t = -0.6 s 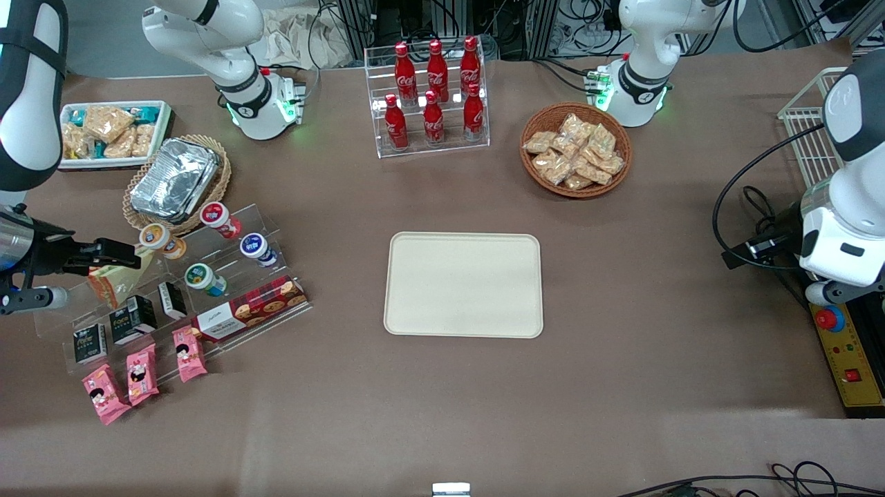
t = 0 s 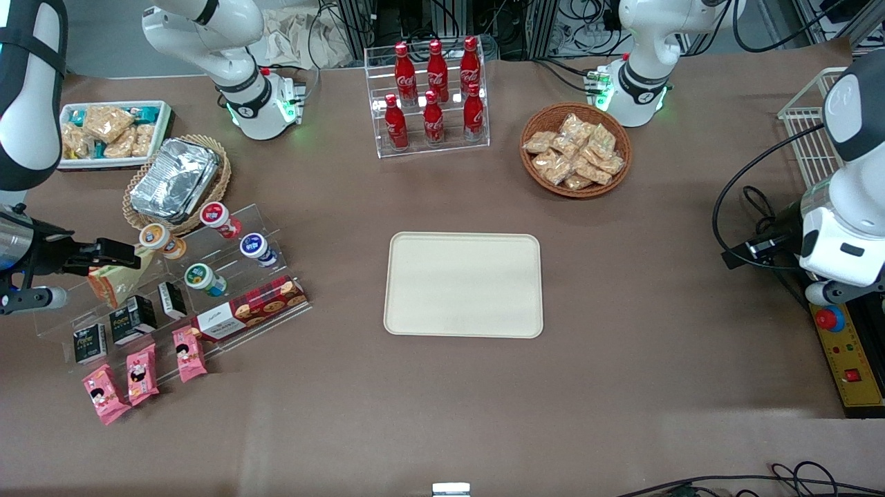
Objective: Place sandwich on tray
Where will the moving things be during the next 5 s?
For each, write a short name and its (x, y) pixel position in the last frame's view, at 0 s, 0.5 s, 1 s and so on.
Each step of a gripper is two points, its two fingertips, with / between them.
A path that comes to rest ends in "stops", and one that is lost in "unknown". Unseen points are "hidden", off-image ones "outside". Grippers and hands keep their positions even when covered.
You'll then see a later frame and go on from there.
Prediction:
wrapped triangular sandwich: (119, 275) (119, 275) (119, 275) (119, 275) (119, 275) (119, 275) (119, 275) (120, 269) (149, 266) (273, 270) (387, 274)
gripper: (91, 269)/(139, 263) (77, 264)/(124, 263) (48, 246)/(89, 257) (76, 242)/(110, 255) (89, 261)/(122, 274) (101, 270)/(131, 281) (106, 276)/(121, 281) (65, 270)/(82, 272) (141, 262)/(160, 257) (267, 260)/(284, 247) (378, 271)/(389, 256)

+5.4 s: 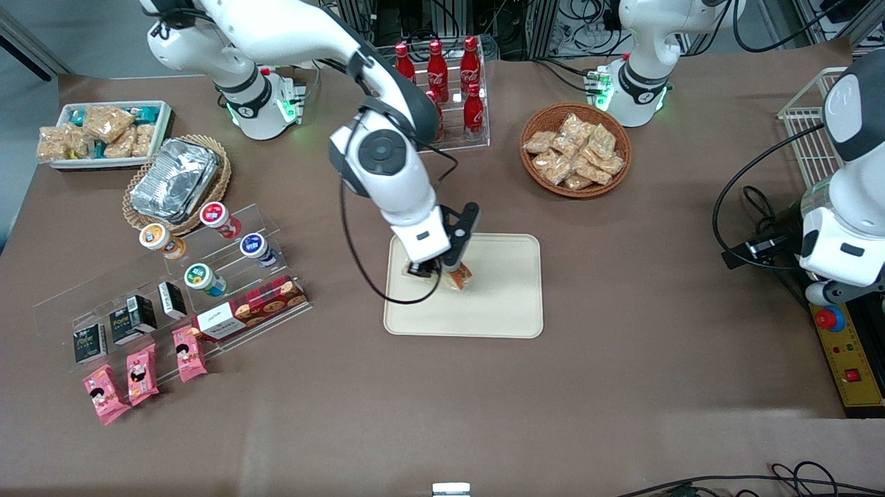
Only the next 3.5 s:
wrapped triangular sandwich: (444, 273) (444, 287) (441, 302) stops
gripper: (434, 271)/(441, 255) (442, 287)/(448, 271) (441, 304)/(445, 288) (448, 305)/(453, 285) (442, 319)/(453, 285) (381, 321)/(404, 285) (277, 304)/(316, 274) (145, 278)/(193, 257)

